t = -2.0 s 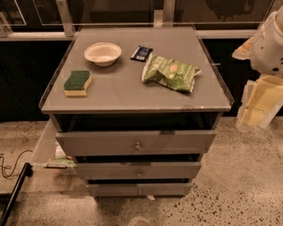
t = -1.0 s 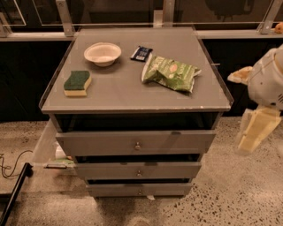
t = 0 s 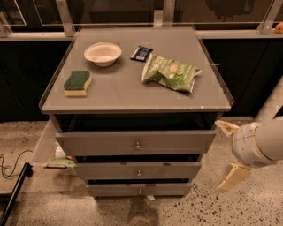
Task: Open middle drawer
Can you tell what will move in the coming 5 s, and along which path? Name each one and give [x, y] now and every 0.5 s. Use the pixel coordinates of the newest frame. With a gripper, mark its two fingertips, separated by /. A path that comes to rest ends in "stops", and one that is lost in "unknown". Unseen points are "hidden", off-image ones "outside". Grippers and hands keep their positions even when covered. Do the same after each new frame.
robot gripper: [215, 122]/[220, 189] [211, 127]/[216, 192] [198, 139]/[205, 202] [188, 148]/[196, 207] [184, 154]/[192, 212] [182, 157]/[189, 212] [180, 157]/[184, 208] [176, 157]/[180, 205] [175, 155]/[177, 201] [174, 154]/[174, 197] [173, 154]/[171, 194]

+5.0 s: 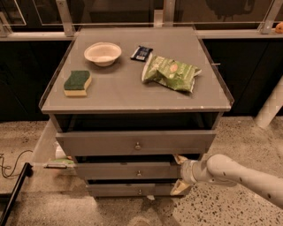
gray drawer with metal knob: [138, 168] [138, 168] [138, 168] [138, 169] [138, 171] [138, 174] stops
robot gripper: [173, 154]/[171, 194] [172, 153]/[169, 193] [167, 154]/[166, 187] [165, 160]/[165, 177] [166, 166]/[167, 173] [172, 174]/[172, 177] [172, 174]/[172, 177] [173, 172]/[173, 182] [175, 162]/[176, 194] [176, 157]/[178, 204] [176, 160]/[178, 207]

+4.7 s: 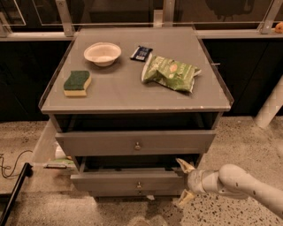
robot gripper: [176, 159]/[178, 206] [176, 161]/[179, 207] [175, 165]/[175, 200] [173, 170]/[171, 189] [172, 173]/[171, 187] [173, 175]/[172, 189] [174, 177]/[173, 190] [174, 178]/[173, 192] [175, 178]/[174, 197] [176, 176]/[176, 204] [177, 171]/[179, 211]

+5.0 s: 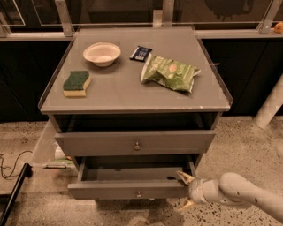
gray drawer with metal knob: [137, 178] [137, 180] [136, 182] [136, 185] [137, 186] [137, 187] [137, 186] [137, 186] [137, 185] [137, 187] [137, 189]
robot gripper: [177, 171]/[179, 211] [175, 178]/[174, 199] [175, 184]/[174, 199] [176, 189]/[175, 204] [177, 192]/[176, 207] [178, 193]/[177, 209] [177, 192]/[176, 208] [178, 189]/[177, 211] [180, 181]/[180, 223] [180, 191]/[179, 216] [181, 197]/[180, 215]

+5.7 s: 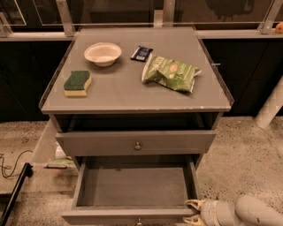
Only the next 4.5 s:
robot gripper: [185, 202]/[183, 218] [185, 202]/[183, 218] [185, 202]/[183, 218] [184, 202]/[182, 219] [181, 203]/[179, 220] [178, 204]/[176, 221] [178, 205]/[176, 222] [179, 207]/[177, 223] stops

